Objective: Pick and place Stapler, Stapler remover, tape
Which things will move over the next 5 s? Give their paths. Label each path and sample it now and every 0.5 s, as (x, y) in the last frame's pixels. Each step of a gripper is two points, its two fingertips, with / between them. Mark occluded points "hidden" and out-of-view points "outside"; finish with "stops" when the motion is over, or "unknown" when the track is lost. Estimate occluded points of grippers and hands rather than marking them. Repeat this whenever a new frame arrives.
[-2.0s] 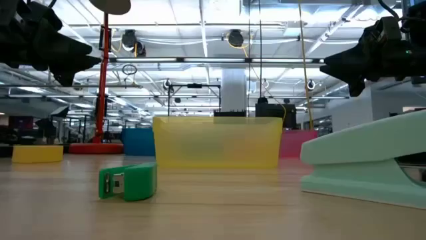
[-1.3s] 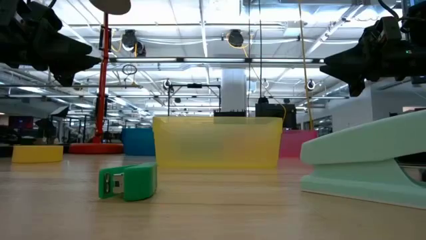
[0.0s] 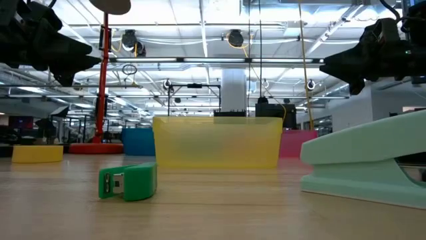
robot's right gripper: (321, 79)/(319, 84) (320, 79)/(319, 85) (319, 76)/(319, 86) (335, 6)/(329, 17) outside/(302, 4) (305, 26)/(303, 32) (353, 42)/(353, 43) (382, 62)/(382, 62) (394, 53)/(392, 68) (365, 36)/(364, 61) (397, 25)/(392, 55)

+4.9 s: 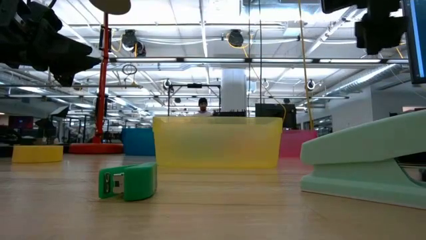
robot's right gripper: (376, 26)/(373, 54) outside outside outside outside outside outside outside outside outside outside

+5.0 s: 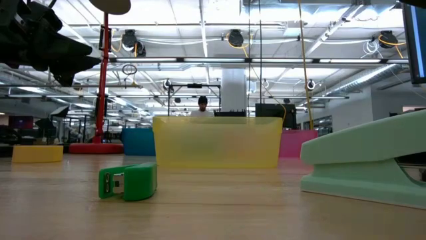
black stapler: (416, 167) (416, 167) (416, 167) (416, 167) (416, 167) (416, 167) (416, 167) (417, 160) (419, 153) (410, 130) (375, 90)
robot's left gripper: (100, 61)/(93, 50) (100, 61)/(93, 50) (100, 61)/(93, 51) (100, 61)/(93, 51) (100, 61)/(93, 51) (100, 60)/(93, 51) (100, 60)/(93, 51) (100, 60)/(93, 50) (100, 61)/(93, 50) (99, 62)/(94, 47) (100, 31)/(93, 12)

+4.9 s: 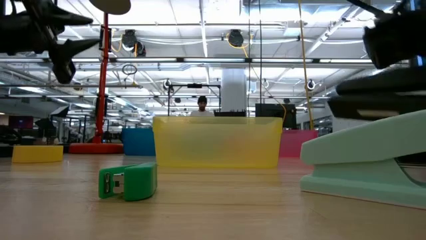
black stapler: (386, 96) (332, 68) (262, 40) (257, 48) (252, 55) (248, 59) (248, 55) (251, 57) (254, 60) (252, 59) (244, 54)
robot's left gripper: (101, 38)/(94, 20) (99, 22)/(91, 3) (112, 14)/outside outside outside (216, 2)/outside (228, 15)/(232, 8) (233, 28)/(237, 20) (235, 33)/(238, 25) (233, 40)/(239, 28) (235, 39)/(242, 19)
robot's right gripper: outside (349, 71)/(352, 85) (270, 51)/(273, 60) (234, 55)/(238, 58) (247, 72)/(250, 73) (264, 78)/(264, 79) (267, 74)/(266, 76) (269, 74)/(267, 76) (273, 76)/(271, 79) (273, 77)/(271, 80) (267, 74)/(265, 77)

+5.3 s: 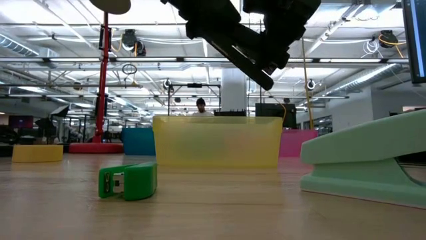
black stapler: (238, 50) (235, 48) (227, 47) (207, 49) (188, 51) (187, 74) (186, 97) (182, 112) (175, 122) (170, 129) hidden
robot's left gripper: (234, 39)/(240, 22) (231, 42)/(235, 32) (231, 43)/(234, 34) (208, 51)/(211, 44) (186, 46)/(193, 44) (184, 75)/(191, 74) (182, 95)/(186, 95) (176, 104)/(179, 103) (171, 113)/(173, 113) (174, 123)/(175, 124) (170, 128)/(172, 131)
robot's right gripper: (257, 68)/(256, 72) (251, 63)/(250, 68) (253, 64)/(252, 70) (272, 73)/(268, 80) (282, 78)/(276, 84) (299, 85)/(290, 89) (296, 87)/(287, 90) (287, 89)/(286, 93) (280, 87)/(282, 92) (276, 85)/(280, 91) (273, 83)/(277, 90)

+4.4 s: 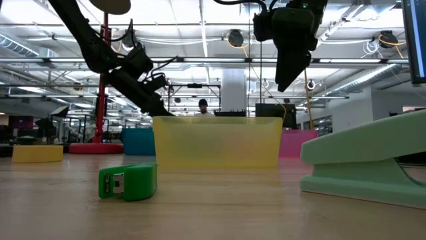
robot's left gripper: (174, 121)/(175, 122) (172, 127)/(173, 129) (170, 126)/(171, 130) (176, 82)/(178, 82) (187, 48)/(188, 40) (180, 23)/(183, 10) outside (192, 6)/outside (185, 13)/outside (154, 52)/(157, 25) (147, 57)/(149, 30)
robot's right gripper: (278, 86)/(281, 91) (272, 83)/(277, 90) (273, 83)/(277, 90) (281, 87)/(285, 92) (312, 81)/(308, 86) (346, 37)/(333, 49) (379, 13)/(356, 32) (399, 0)/(371, 23) outside/(367, 1) outside/(407, 16) outside

